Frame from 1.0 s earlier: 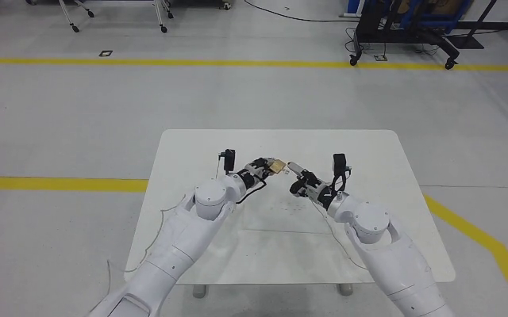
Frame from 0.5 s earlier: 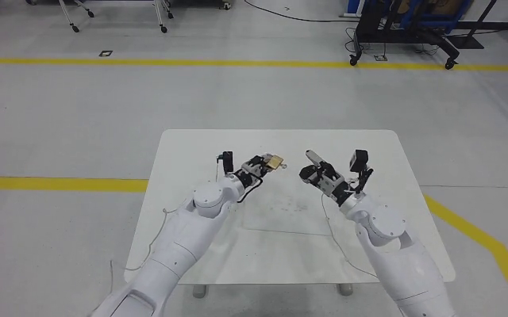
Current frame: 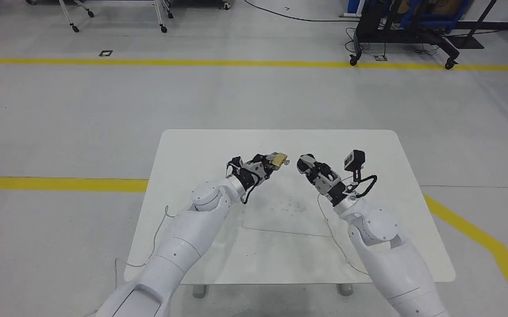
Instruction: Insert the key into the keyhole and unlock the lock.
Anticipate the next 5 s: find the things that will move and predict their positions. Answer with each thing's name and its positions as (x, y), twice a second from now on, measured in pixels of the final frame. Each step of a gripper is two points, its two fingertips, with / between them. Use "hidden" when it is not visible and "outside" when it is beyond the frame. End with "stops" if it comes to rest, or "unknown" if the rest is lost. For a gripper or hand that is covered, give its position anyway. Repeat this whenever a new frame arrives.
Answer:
brass padlock: (276, 159) (280, 159) (278, 155) (280, 156) (282, 158) (285, 158) (289, 158) (281, 167) (278, 183) (280, 208) (280, 214)
small silver key: (286, 162) (289, 164) (287, 161) (289, 163) (291, 166) (294, 166) (298, 166) (288, 179) (282, 196) (282, 220) (282, 225)
robot's left gripper: (278, 154)/(278, 154) (284, 153)/(284, 153) (279, 148)/(279, 148) (281, 149)/(281, 149) (282, 151)/(282, 151) (287, 153)/(287, 153) (285, 153)/(285, 152) (278, 152)/(278, 152) (283, 183)/(283, 183) (275, 211)/(287, 207) (263, 188)/(283, 172)
robot's right gripper: (301, 154)/(301, 154) (292, 155)/(292, 156) (298, 152)/(293, 161) (296, 160)/(292, 167) (295, 161)/(291, 169) (296, 163)/(295, 164) (297, 163)/(297, 163) (294, 159)/(285, 175) (312, 151)/(302, 186) (313, 151)/(304, 185) (309, 156)/(303, 189)

